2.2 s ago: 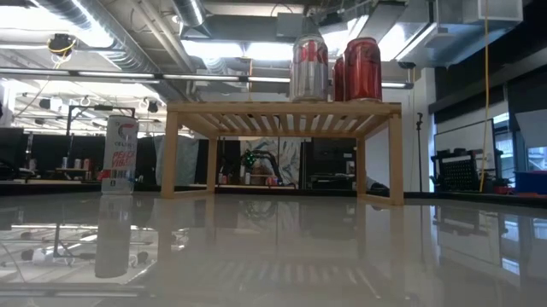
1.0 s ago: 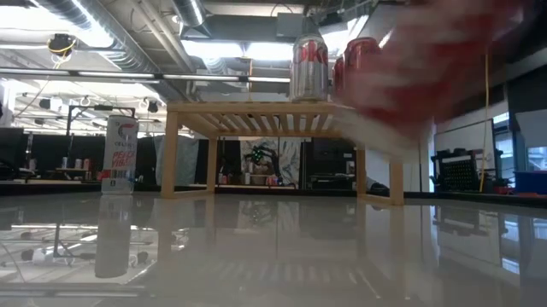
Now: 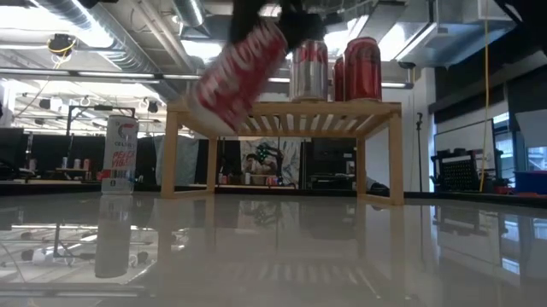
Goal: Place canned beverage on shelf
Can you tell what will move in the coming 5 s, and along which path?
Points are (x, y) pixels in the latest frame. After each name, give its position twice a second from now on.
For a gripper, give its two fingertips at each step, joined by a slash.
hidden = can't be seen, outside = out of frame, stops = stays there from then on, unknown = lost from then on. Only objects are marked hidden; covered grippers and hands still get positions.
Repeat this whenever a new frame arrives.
red Coca-Cola can: (237, 79) (257, 129) (261, 150) (254, 151) (252, 152) (252, 152) (252, 152) (253, 152) (251, 127) (244, 38) (257, 60)
robot's left gripper: (118, 1)/outside (119, 1)/outside (121, 2)/outside (124, 6)/outside (166, 11)/outside (224, 66)/(221, 26) (255, 99)/(255, 74) (261, 130)/(262, 110) (256, 116)/(254, 94) (254, 11)/outside (261, 51)/(264, 38)
robot's right gripper: (239, 47)/(267, 71) (265, 113)/(290, 121) (251, 125)/(282, 132) (238, 91)/(273, 108) outside/(339, 12) outside/(436, 2) outside outside outside outside outside/(421, 11)

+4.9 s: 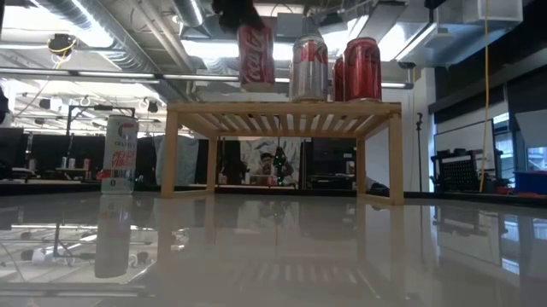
red Coca-Cola can: (256, 58) (261, 67) (265, 77) stops
robot's left gripper: (259, 41)/(261, 28) (267, 70)/(271, 58) (268, 71)/(273, 58) (272, 68)/(278, 53) (257, 25)/(263, 7) (199, 13)/outside outside (188, 8)/outside (194, 18)/outside stops
robot's right gripper: outside/(425, 8) outside/(421, 13) outside/(422, 13) outside/(422, 13) outside outside/(490, 24) outside outside outside outside outside

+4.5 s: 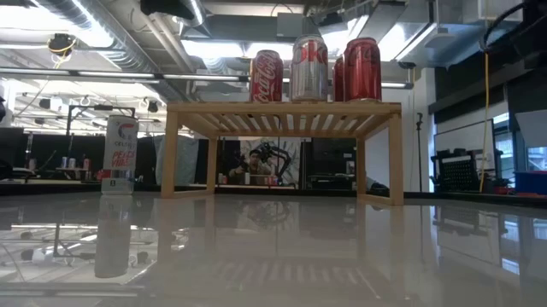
red Coca-Cola can: hidden hidden hidden hidden hidden (460, 132) (407, 144) (380, 148) stops
robot's left gripper: (194, 18)/outside (194, 18)/outside (194, 18)/outside (195, 10)/outside (187, 3)/outside (173, 8)/outside (170, 2)/outside outside outside (304, 17)/outside (352, 80)/(376, 35)
robot's right gripper: outside outside outside outside outside/(517, 83) (490, 85)/(459, 101) (402, 113)/(398, 125) (370, 108)/(373, 129) outside/(420, 29) outside/(540, 16) outside

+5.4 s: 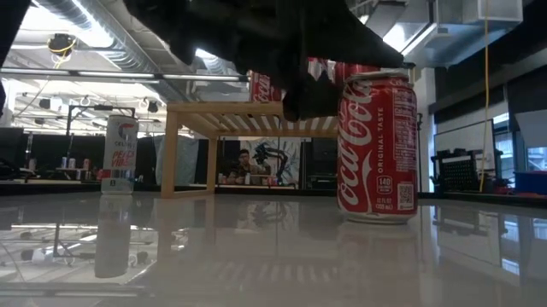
red Coca-Cola can: (378, 148) (339, 93) (301, 38) (264, 22) (262, 60) (263, 68) stops
robot's left gripper: (373, 109)/(395, 65) (372, 127)/(397, 92) (342, 46)/(358, 1) (253, 13)/outside (259, 56)/(275, 38) (259, 62)/(275, 46) (258, 64)/(276, 45) (257, 49)/(275, 27) (242, 17)/outside (159, 56)/(180, 44) (122, 91)/(148, 90)
robot's right gripper: outside outside outside (493, 4)/(481, 46) (459, 20)/(461, 54) (454, 20)/(458, 53) (455, 19)/(458, 52) (455, 19)/(459, 52) (456, 19)/(459, 52) (458, 18)/(460, 52) (421, 53)/(430, 71)

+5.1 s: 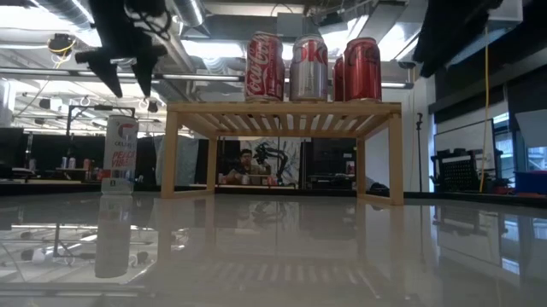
slim white Celsius can: (120, 154) (120, 154) (120, 154) (120, 154) (122, 140) (158, 79) (181, 64) (199, 63) (218, 62) (220, 68) (222, 70)
robot's left gripper: (121, 98)/(147, 97) (110, 113)/(137, 112) (111, 121)/(138, 120) (112, 128)/(137, 128) (116, 120)/(132, 118) (149, 53)/(162, 47) (179, 28)/(189, 15) (205, 31)/(215, 17) (211, 41)/(221, 28) (208, 52)/(219, 39) (213, 55)/(224, 43)
robot's right gripper: (415, 62)/(423, 76) (412, 82)/(408, 88) (407, 84)/(403, 89) (401, 81)/(399, 87) (397, 80)/(396, 86) (392, 78)/(392, 85) (387, 75)/(388, 83) (384, 75)/(387, 83) stops

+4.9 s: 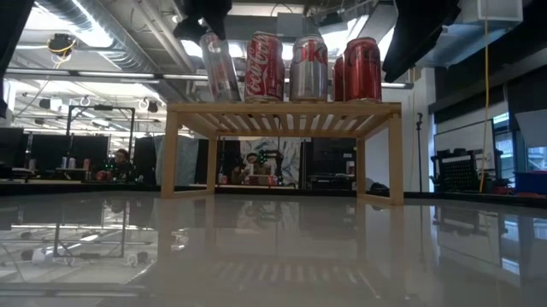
slim white Celsius can: (220, 70) (230, 72) (233, 71) (231, 71) (235, 72) stops
robot's left gripper: (211, 53)/(221, 40) (224, 57)/(234, 45) (228, 56)/(237, 44) (223, 57)/(233, 45) (225, 58)/(237, 42) (229, 56)/(240, 39) (221, 45)/(232, 29) (191, 1)/outside outside outside outside
robot's right gripper: (383, 74)/(386, 83) (380, 72)/(385, 82) (380, 72)/(385, 82) (380, 72)/(385, 82) (378, 72)/(384, 81) (378, 73)/(385, 82) (378, 72)/(384, 81) (376, 71)/(383, 81) (367, 64)/(376, 78) (373, 65)/(376, 78) (375, 65)/(375, 78)

